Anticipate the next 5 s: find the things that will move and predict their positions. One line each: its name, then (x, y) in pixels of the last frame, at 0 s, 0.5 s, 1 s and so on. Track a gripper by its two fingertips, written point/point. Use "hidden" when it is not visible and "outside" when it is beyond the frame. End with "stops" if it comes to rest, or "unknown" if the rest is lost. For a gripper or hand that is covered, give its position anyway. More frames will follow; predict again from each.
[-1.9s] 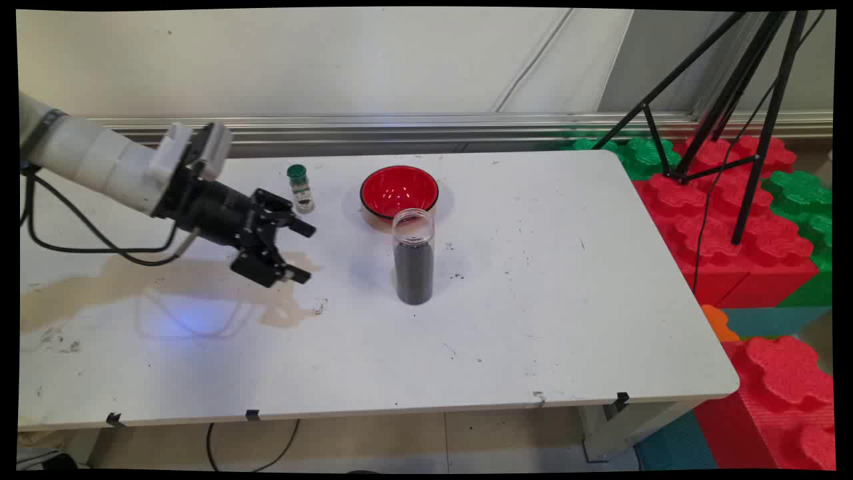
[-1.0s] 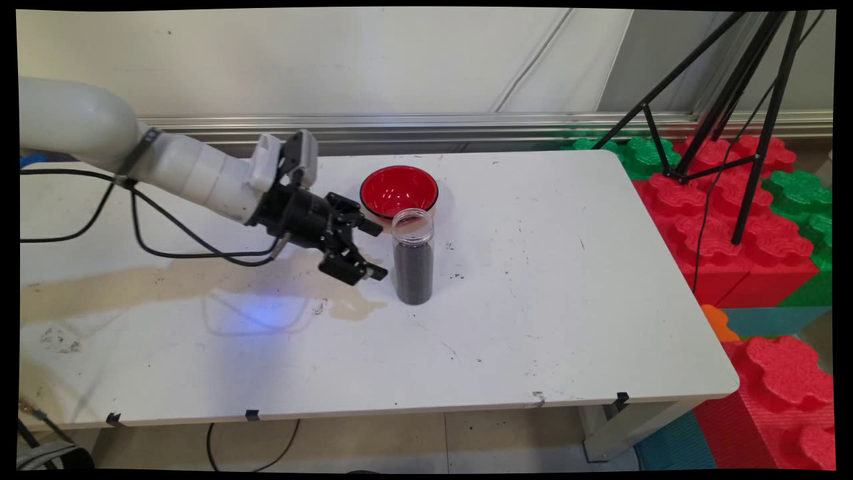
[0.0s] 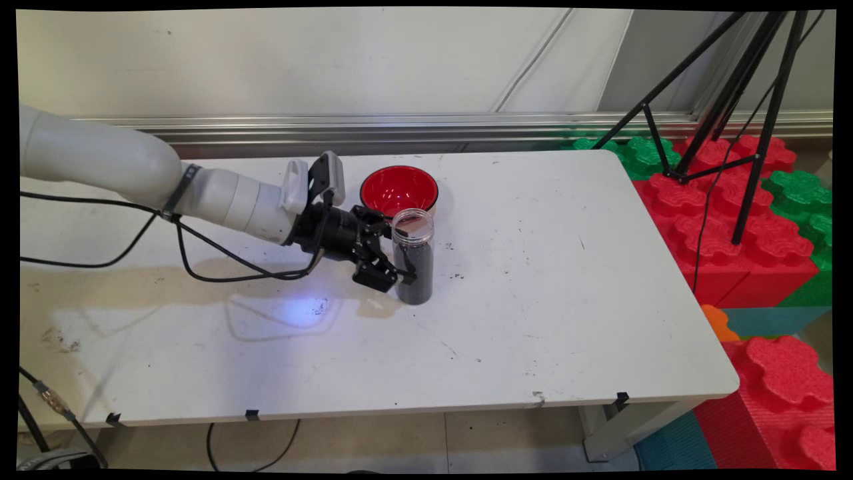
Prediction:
clear jar of dark grains: (413, 257) (413, 257) (415, 255) (417, 252) (418, 249) (413, 235) (408, 219) (403, 209) (398, 200) (392, 190) (392, 185)
black two-finger gripper: (408, 239)/(414, 277) (417, 244)/(423, 281) (421, 245)/(428, 279) (426, 246)/(433, 276) (429, 245)/(435, 273) (426, 234)/(432, 261) (423, 221)/(428, 245) (418, 216)/(424, 235) (414, 211)/(419, 225) (410, 204)/(416, 213) (408, 204)/(416, 205)

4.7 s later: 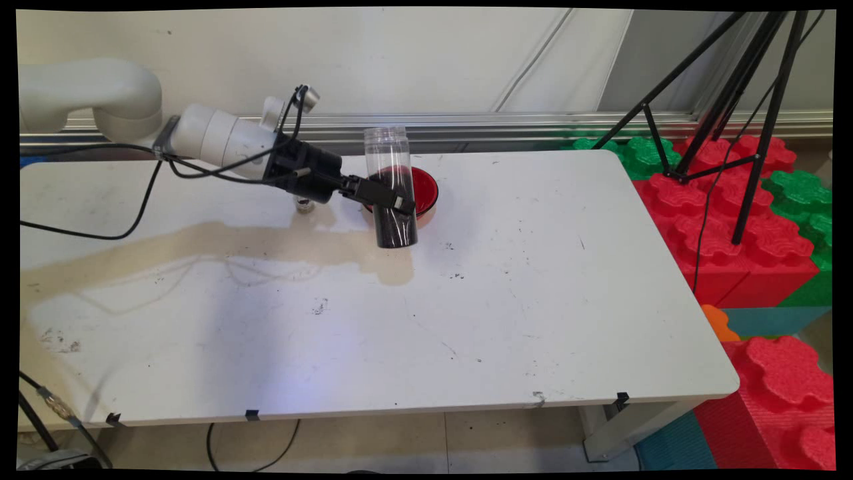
clear jar of dark grains: (391, 187) (393, 184) (395, 182) (397, 182) (401, 187) (404, 189) (407, 189) (410, 188) (412, 184) (413, 178) (414, 171)
black two-finger gripper: (409, 201)/(414, 209) (408, 205)/(417, 202) (406, 208)/(420, 195) (405, 212)/(422, 191) (403, 215)/(425, 192) (403, 216)/(428, 189) (403, 214)/(430, 182) (404, 212)/(432, 175) (404, 208)/(433, 168) (405, 202)/(433, 160) (406, 196)/(433, 153)

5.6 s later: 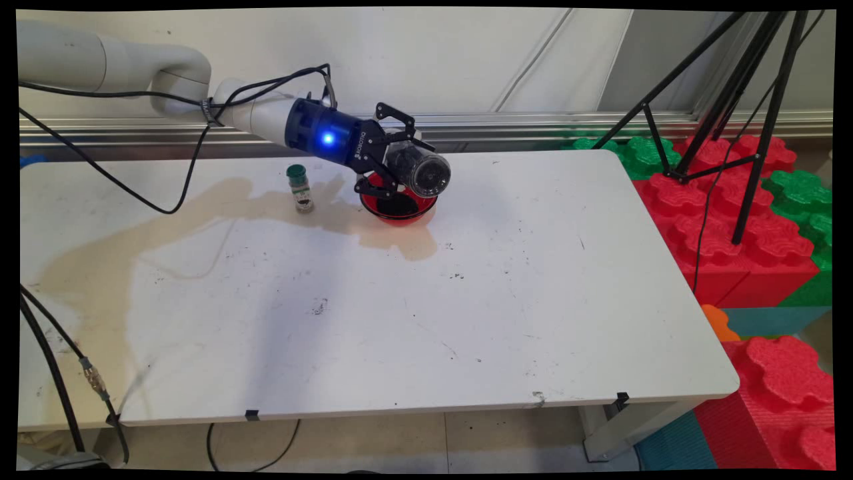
clear jar of dark grains: (414, 168) (416, 167) (417, 168) (418, 170) (413, 178) (407, 186) (403, 183) (400, 174) (399, 169) (397, 164) (392, 163)
black two-finger gripper: (407, 193)/(435, 149) (408, 193)/(435, 148) (409, 194)/(436, 149) (410, 196)/(437, 150) (407, 203)/(434, 162) (403, 213)/(429, 176) (404, 211)/(425, 185) (406, 202)/(423, 185) (410, 191)/(419, 185) (411, 180)/(416, 187) (406, 171)/(410, 193)

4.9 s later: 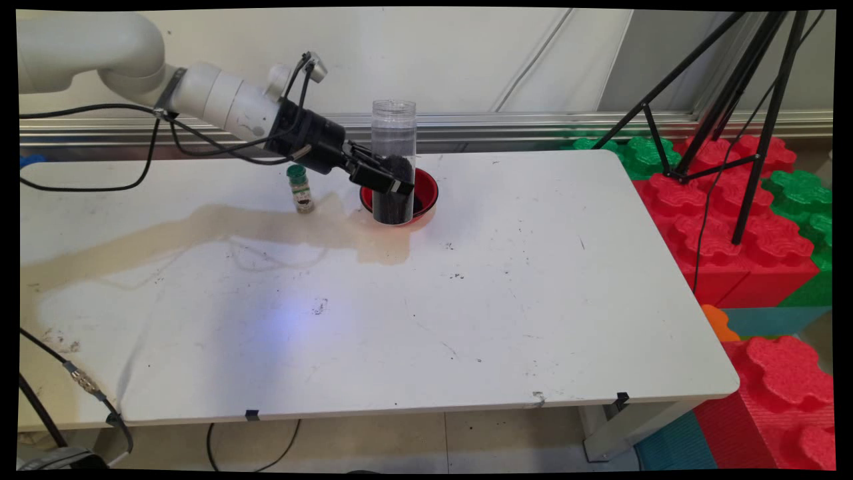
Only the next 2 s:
clear jar of dark grains: (393, 161) (388, 166) (385, 192) (382, 220) (380, 240)
black two-finger gripper: (408, 171)/(412, 191) (403, 171)/(406, 199) (399, 195)/(402, 225) (396, 222)/(398, 252) (393, 241)/(396, 272)

